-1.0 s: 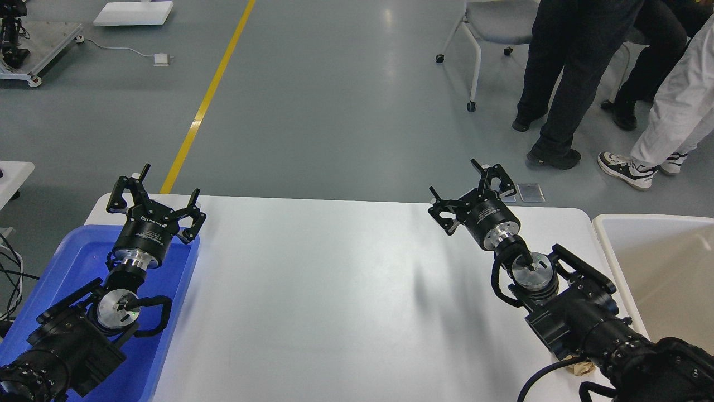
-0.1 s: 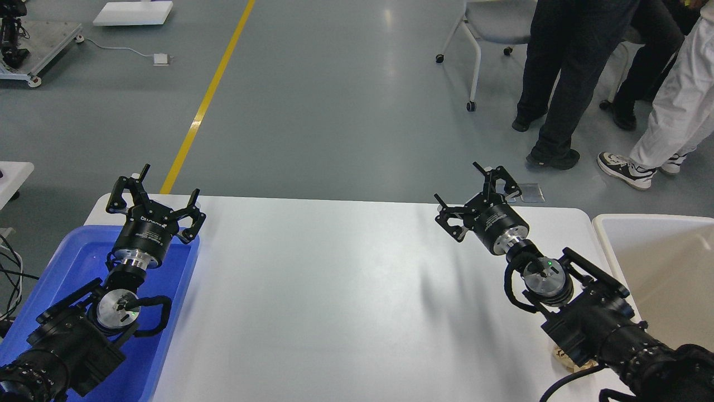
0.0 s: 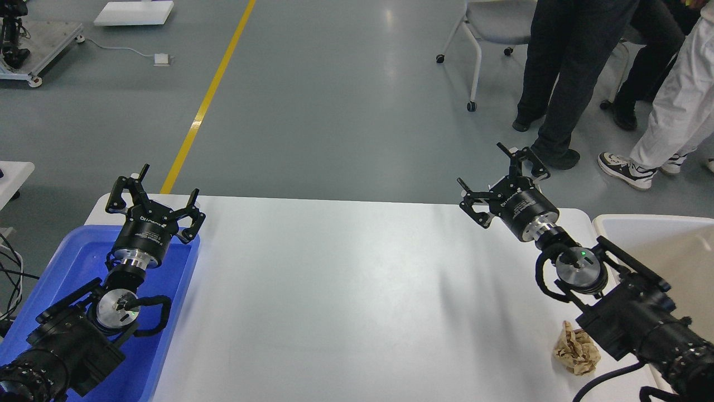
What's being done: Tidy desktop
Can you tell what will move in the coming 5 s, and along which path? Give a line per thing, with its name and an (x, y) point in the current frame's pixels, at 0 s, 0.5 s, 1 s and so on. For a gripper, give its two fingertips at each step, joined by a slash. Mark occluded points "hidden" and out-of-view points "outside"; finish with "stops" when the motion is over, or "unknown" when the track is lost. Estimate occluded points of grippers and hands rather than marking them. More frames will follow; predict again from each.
crumpled brown paper ball: (576, 349) (576, 349) (576, 349) (576, 349) (576, 349) (575, 346) (576, 344) (578, 340) (628, 298) (678, 255) hidden
robot's right gripper: (502, 147)/(465, 177) (550, 134)/(528, 179) (570, 199)/(588, 228) (568, 276)/(601, 286) (559, 310)/(594, 311) (550, 331)/(585, 327) (552, 332)/(577, 329) (565, 333)/(565, 333) (581, 317)/(581, 317) (654, 254)/(654, 254) outside

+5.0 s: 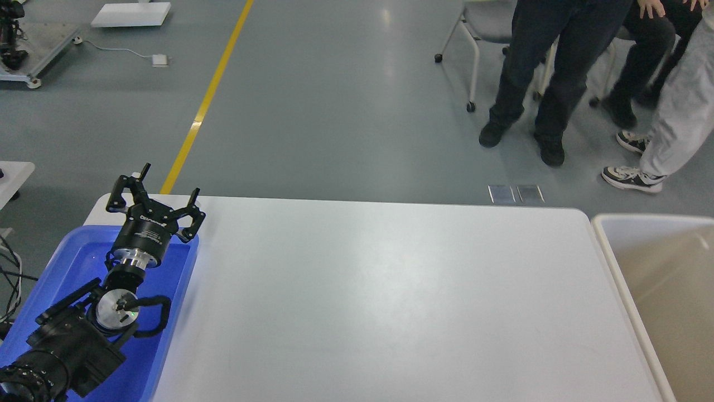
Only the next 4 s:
crumpled brown paper ball: hidden hidden (693, 287) (674, 312) (665, 321) (656, 331) hidden hidden hidden
robot's right gripper: outside outside outside (694, 313)/(694, 313) outside/(703, 341) outside outside/(695, 267) (620, 118)/(575, 147) (503, 128)/(463, 153)

